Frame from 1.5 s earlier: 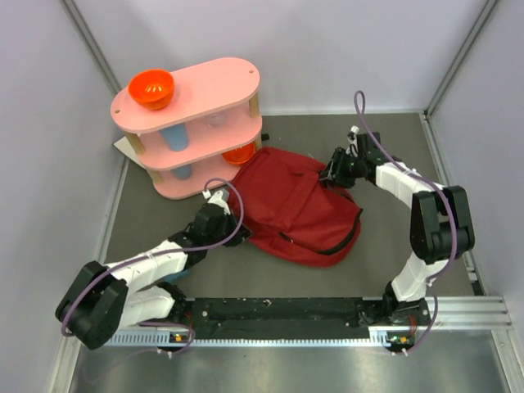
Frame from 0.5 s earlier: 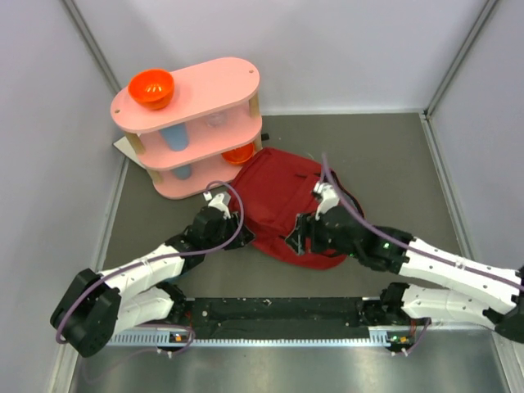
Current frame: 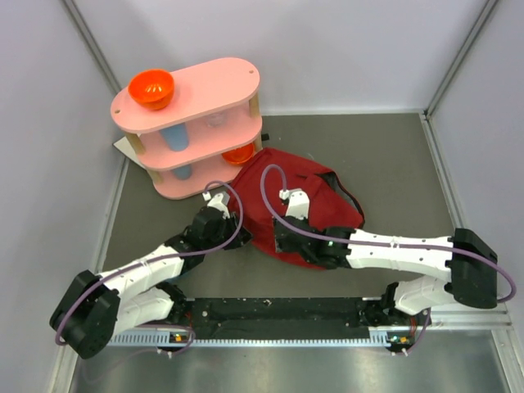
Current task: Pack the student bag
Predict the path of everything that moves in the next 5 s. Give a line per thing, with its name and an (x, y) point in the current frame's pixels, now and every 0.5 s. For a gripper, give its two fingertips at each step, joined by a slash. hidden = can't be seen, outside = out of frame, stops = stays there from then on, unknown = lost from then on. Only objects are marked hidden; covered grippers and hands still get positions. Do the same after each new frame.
robot's right gripper: (277, 236)/(289, 233) (274, 238)/(284, 236) (275, 240)/(285, 238) (279, 235)/(288, 233) (288, 232)/(288, 232) (283, 234)/(289, 233) (280, 234)/(287, 233) (285, 233)/(292, 233) (286, 236)/(293, 235) (292, 233)/(292, 233) (303, 233)/(303, 233)

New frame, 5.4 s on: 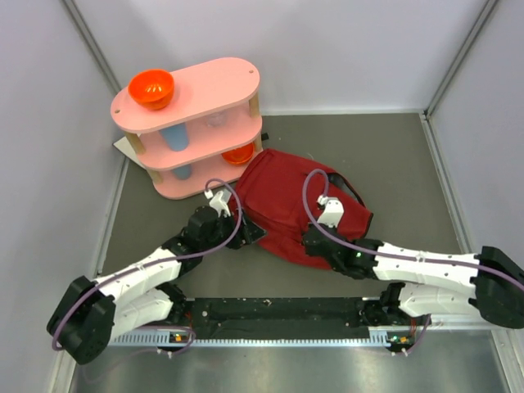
robot's left gripper: (252, 236)/(266, 233) (263, 239)/(263, 239) (249, 233)/(249, 233) (251, 232)/(251, 232) (251, 232)/(251, 232) (251, 232)/(251, 232) (246, 229)/(246, 229) (231, 223)/(250, 221) (269, 226)/(286, 245) (285, 233)/(299, 255) (299, 245)/(303, 252)
robot's right gripper: (305, 237)/(305, 237) (308, 239)/(308, 239) (317, 239)/(319, 240) (291, 244)/(306, 245) (299, 234)/(305, 236) (301, 232)/(301, 232) (322, 237)/(322, 237) (321, 237)/(321, 237) stops

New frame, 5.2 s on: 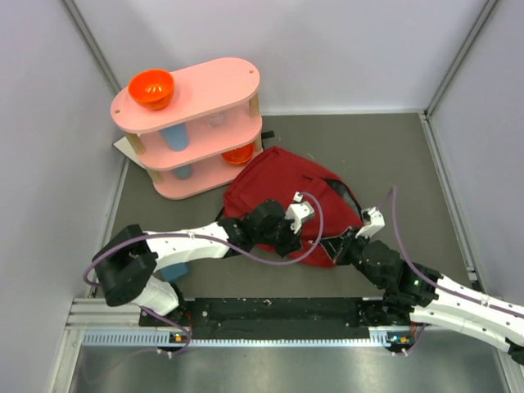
robot's left gripper: (301, 247)/(301, 247) (287, 246)/(287, 246) (282, 249)/(282, 249) (282, 248)/(282, 248) (279, 247)/(279, 247) (279, 248)/(279, 248) (283, 246)/(283, 246) (275, 244)/(275, 244) stops
robot's right gripper: (322, 239)/(322, 239) (337, 237)/(337, 237) (317, 241)/(328, 241) (290, 238)/(308, 237) (291, 243)/(301, 243) (295, 241)/(295, 241) (304, 239)/(304, 239) (325, 240)/(325, 241) (299, 232)/(315, 233) (284, 238)/(297, 237) (289, 239)/(289, 239)

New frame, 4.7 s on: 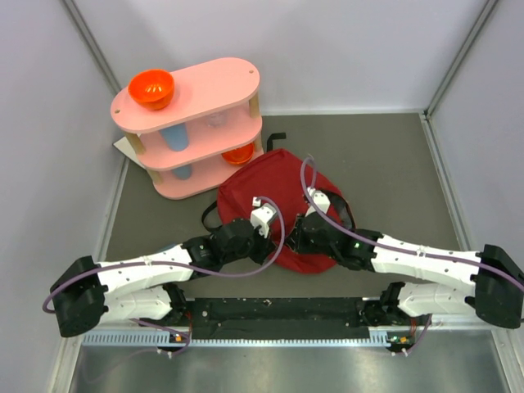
red backpack: (283, 210) (284, 210) (284, 210) (285, 210) (285, 210) (283, 210) (281, 212) (280, 214) (279, 215) (277, 216) (275, 217)
robot's left gripper: (275, 246)/(275, 246) (278, 244)/(278, 244) (279, 243)/(279, 243) (280, 243)/(280, 243) (279, 243)/(279, 243) (275, 242)/(275, 242) (252, 244)/(264, 250) (276, 219)/(295, 241) (298, 251)/(310, 269) (300, 257)/(300, 257) (279, 260)/(279, 260)
robot's right gripper: (287, 239)/(288, 239) (301, 237)/(301, 237) (313, 237)/(313, 237) (316, 237)/(316, 237) (324, 235)/(324, 235) (332, 235)/(332, 235) (333, 236)/(333, 236) (323, 237)/(323, 237) (328, 237)/(328, 237) (335, 238)/(335, 238) (339, 238)/(339, 238)

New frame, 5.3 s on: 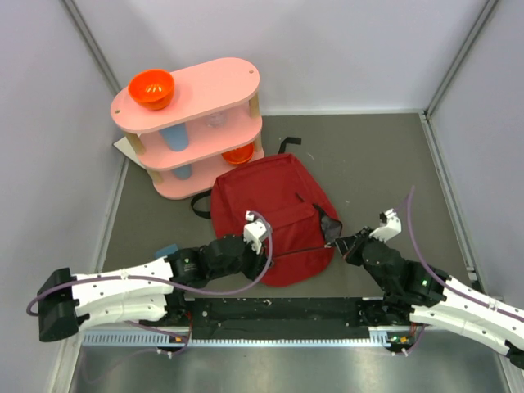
red backpack: (273, 219) (273, 219) (273, 219) (273, 219) (273, 220) (270, 225) (270, 237) stops
robot's left gripper: (271, 261)/(272, 262) (276, 226)/(296, 246) (294, 241)/(310, 263) (308, 258)/(312, 264) (309, 265)/(309, 265) (297, 276)/(297, 276) (282, 298)/(282, 298) (284, 296)/(285, 297) stops
robot's right gripper: (337, 238)/(337, 238) (323, 237)/(323, 237) (327, 235)/(327, 235) (329, 237)/(329, 237) (331, 241)/(331, 241) (332, 236)/(332, 236) (328, 215)/(328, 215) (310, 243)/(319, 243) (307, 268)/(316, 267) (311, 272)/(311, 272) (315, 253)/(315, 253)

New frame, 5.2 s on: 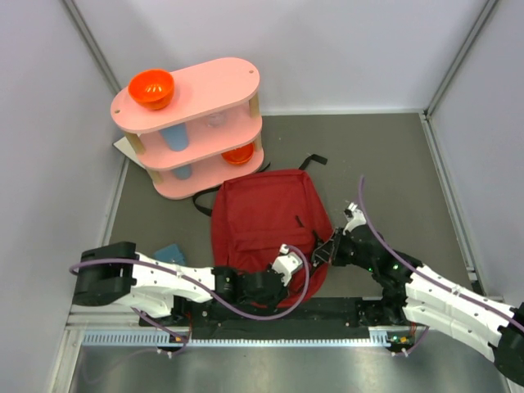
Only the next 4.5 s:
red backpack: (270, 237) (271, 236) (271, 236) (271, 236) (270, 238) (269, 242) (269, 247) stops
robot's left gripper: (286, 294)/(287, 295) (279, 287)/(291, 301) (303, 258)/(324, 279) (314, 271)/(314, 271) (306, 278)/(306, 278) (298, 283)/(298, 283) (289, 298)/(290, 299) (298, 302)/(298, 303) stops
robot's right gripper: (316, 251)/(316, 251) (319, 240)/(319, 240) (321, 237)/(321, 237) (326, 238)/(326, 238) (316, 235)/(316, 235) (321, 225)/(321, 225) (323, 220)/(326, 221) (315, 268)/(321, 270) (309, 271)/(314, 272) (309, 275)/(313, 275)

